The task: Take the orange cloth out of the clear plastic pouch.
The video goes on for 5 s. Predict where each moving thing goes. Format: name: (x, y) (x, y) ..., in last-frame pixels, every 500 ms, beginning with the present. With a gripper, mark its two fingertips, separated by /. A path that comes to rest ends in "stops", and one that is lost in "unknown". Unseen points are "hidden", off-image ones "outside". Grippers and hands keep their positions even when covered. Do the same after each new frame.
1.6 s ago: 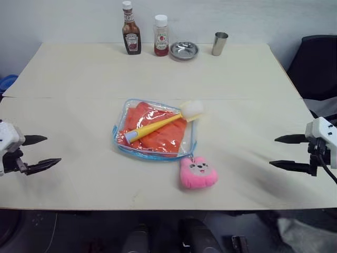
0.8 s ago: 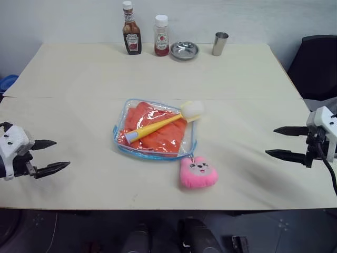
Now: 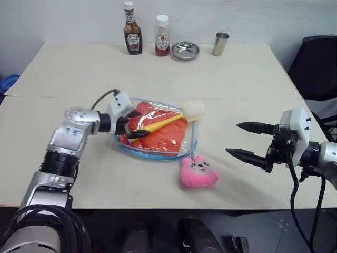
yellow sponge brush: (165, 122) (114, 107) (59, 105) (52, 112) (44, 118) (50, 118) (46, 121) stops
clear plastic pouch with blue trim: (156, 130) (157, 129) (160, 129) (161, 128) (163, 127) (165, 129) (167, 130) (166, 131) (165, 130) (162, 130) (160, 130)
orange cloth: (153, 129) (154, 129) (157, 128) (159, 127) (160, 126) (161, 128) (163, 129) (162, 129) (161, 128) (159, 128) (157, 128)
pink plush keychain: (199, 173) (200, 173) (202, 173) (202, 173) (202, 173) (203, 172) (204, 168) (198, 170) (192, 169) (191, 168) (190, 167)
left gripper: (142, 114)/(150, 132) (102, 117)/(106, 126) (58, 129)/(58, 132) (90, 128)/(90, 137) (122, 127)/(121, 142) (138, 145)/(139, 150) (148, 147)/(151, 157) (147, 135)/(147, 154) (166, 143)/(164, 159) (177, 154)/(174, 165) (187, 166)/(185, 171)
right gripper: (236, 125)/(225, 149) (223, 126)/(214, 150) (210, 126)/(202, 152) (211, 129)/(203, 155) (213, 133)/(204, 158) (219, 136)/(208, 159) (220, 159)/(210, 183) (207, 174)/(206, 181) (199, 165)/(199, 173) (195, 152)/(196, 164) (191, 140)/(193, 154)

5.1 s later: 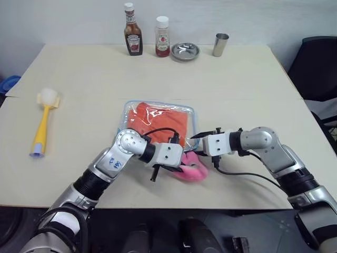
clear plastic pouch with blue trim: (159, 130) (153, 124) (146, 119) (143, 116) (142, 115) (148, 117) (164, 126) (172, 140) (174, 140) (176, 140) (184, 138)
orange cloth: (156, 128) (151, 122) (145, 117) (142, 114) (142, 114) (147, 115) (162, 124) (169, 139) (171, 139) (173, 139) (181, 137)
pink plush keychain: (189, 167) (177, 163) (166, 158) (158, 157) (157, 158) (141, 157) (110, 156) (107, 160) (114, 164) (119, 167) (129, 165)
left gripper: (187, 166)/(184, 171) (173, 161)/(172, 165) (160, 156)/(160, 160) (152, 155)/(153, 157) (151, 156)/(153, 159) (135, 155)/(137, 158) (103, 154)/(105, 156) (101, 154)/(105, 161) (125, 149)/(124, 162) (146, 147)/(141, 163) (159, 141)/(158, 149)
right gripper: (190, 138)/(193, 152) (191, 138)/(194, 151) (193, 138)/(195, 151) (184, 134)/(186, 146) (168, 130)/(170, 139) (176, 135)/(177, 137) (200, 138)/(202, 141) (213, 145)/(215, 154) (213, 150)/(213, 165) (214, 154)/(212, 173) (210, 154)/(206, 171)

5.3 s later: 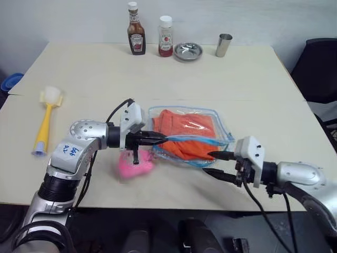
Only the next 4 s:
clear plastic pouch with blue trim: (189, 136) (190, 137) (191, 137) (191, 137) (194, 135) (185, 127) (174, 124) (176, 133) (176, 137)
orange cloth: (186, 135) (186, 137) (186, 137) (187, 134) (196, 142) (230, 181) (247, 167) (249, 146) (249, 137)
pink plush keychain: (135, 163) (139, 165) (141, 166) (141, 166) (148, 161) (140, 152) (133, 157) (131, 168) (131, 172)
left gripper: (167, 137)/(168, 140) (171, 143)/(172, 146) (174, 146)/(175, 149) (176, 144)/(177, 147) (181, 130)/(182, 133) (159, 127)/(159, 129) (149, 135)/(149, 139) (150, 147)/(150, 155) (147, 146)/(151, 160)
right gripper: (207, 153)/(202, 169) (205, 152)/(197, 165) (206, 147)/(195, 161) (197, 149)/(192, 156) (198, 159)/(197, 161) (242, 185)/(242, 187) (266, 170)/(262, 177) (276, 149)/(264, 164) (282, 141)/(264, 161)

